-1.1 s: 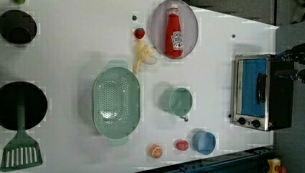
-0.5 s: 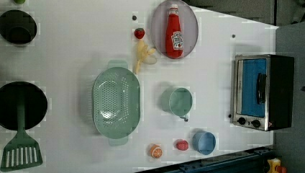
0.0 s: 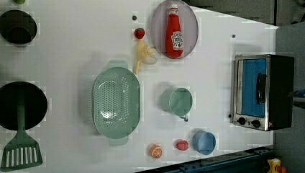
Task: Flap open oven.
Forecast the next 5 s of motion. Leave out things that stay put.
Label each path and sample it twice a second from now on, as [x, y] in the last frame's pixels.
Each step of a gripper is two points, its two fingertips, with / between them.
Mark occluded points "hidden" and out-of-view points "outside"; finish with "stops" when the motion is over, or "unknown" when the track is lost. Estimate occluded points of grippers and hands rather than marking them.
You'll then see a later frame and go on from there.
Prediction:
blue oven door with black handle: [254, 88] [254, 88] [254, 88] [254, 88] [254, 88] [254, 88] [253, 88] [250, 88] [242, 87] [233, 87] [228, 87]
robot gripper: [290, 93]/[287, 95] [286, 99]/[283, 98] [288, 96]/[285, 95] [282, 92]/[279, 92] [265, 93]/[262, 93] [263, 91]/[259, 91] [261, 91]/[258, 90] [256, 89]/[252, 89] [237, 88]/[234, 88] [223, 89]/[219, 89] [216, 86]/[212, 85]

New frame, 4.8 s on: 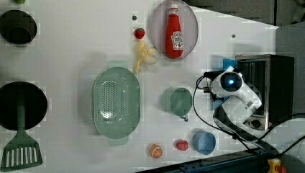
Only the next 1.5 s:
robot gripper: [216, 90]/[213, 90] [216, 79]/[212, 76] [250, 79]/[247, 76] [286, 85]/[283, 82]

